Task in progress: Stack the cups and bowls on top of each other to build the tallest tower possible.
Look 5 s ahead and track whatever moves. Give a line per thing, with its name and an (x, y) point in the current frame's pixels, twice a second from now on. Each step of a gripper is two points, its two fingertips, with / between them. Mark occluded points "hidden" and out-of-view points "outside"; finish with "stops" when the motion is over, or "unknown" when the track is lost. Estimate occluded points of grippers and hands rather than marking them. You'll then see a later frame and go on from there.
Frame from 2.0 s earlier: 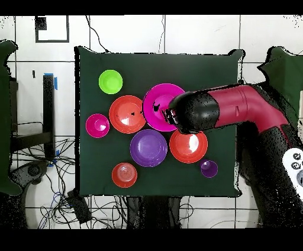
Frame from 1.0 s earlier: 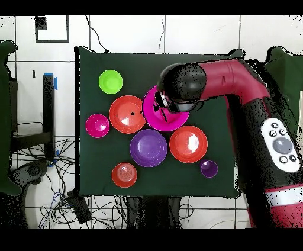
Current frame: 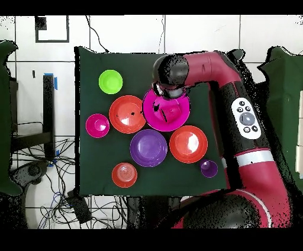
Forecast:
gripper: (162, 92)/(171, 88) (167, 95)/(177, 91) (169, 95)/(178, 92) (166, 92)/(175, 89) (166, 93)/(175, 89) (166, 93)/(175, 90) (159, 93)/(168, 90) (150, 100)/(159, 97) (148, 112)/(157, 109) (151, 116)/(159, 113) (153, 119)/(161, 115)

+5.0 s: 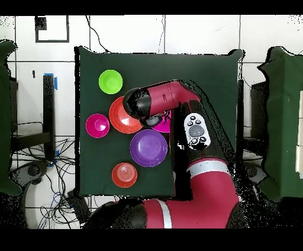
large magenta bowl: (167, 108) (168, 110) (170, 111) (171, 110) (171, 110) (170, 111) (167, 114) (165, 117) stops
gripper: (153, 119)/(162, 115) (159, 121)/(168, 117) (170, 120)/(179, 116) (176, 116)/(184, 112) (176, 109)/(185, 105) (172, 100)/(180, 96) (169, 108)/(178, 105) (166, 113)/(175, 111) (163, 115)/(172, 112) (160, 115)/(169, 112) (156, 115)/(165, 113)

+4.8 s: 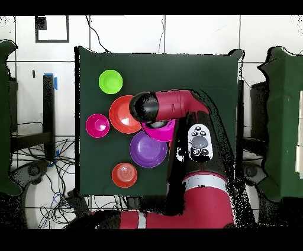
gripper: (158, 115)/(167, 113) (154, 115)/(163, 113) (147, 117)/(156, 115) (143, 117)/(152, 115) (140, 117)/(149, 115) (137, 117)/(146, 115) (139, 115)/(149, 112) (147, 111)/(157, 109) (153, 107)/(163, 106) stops

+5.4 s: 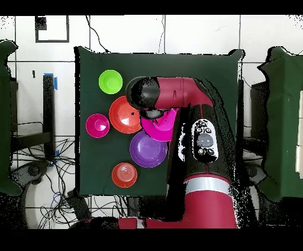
gripper: (152, 108)/(162, 106) (151, 110)/(160, 109) (150, 113)/(159, 111) (153, 111)/(162, 109) (153, 111)/(162, 110) (153, 111)/(162, 109) (153, 108)/(162, 106) (147, 104)/(156, 102) (143, 107)/(152, 105) (137, 113)/(147, 111) (133, 114)/(143, 112)

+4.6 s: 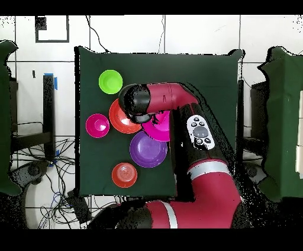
gripper: (136, 113)/(145, 111) (133, 114)/(142, 112) (134, 112)/(143, 110) (134, 114)/(144, 112) (132, 114)/(142, 112) (137, 114)/(146, 111) (139, 112)/(149, 109) (142, 107)/(151, 104) (145, 105)/(154, 102) (152, 106)/(162, 102) (153, 107)/(163, 104)

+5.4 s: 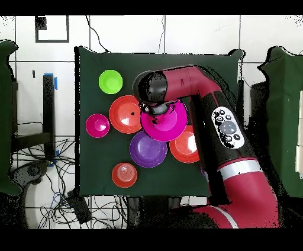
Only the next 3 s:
gripper: (151, 109)/(160, 105) (146, 110)/(155, 107) (142, 111)/(151, 108) (141, 112)/(150, 109) (141, 113)/(150, 109) (147, 116)/(156, 112) (158, 116)/(167, 113)

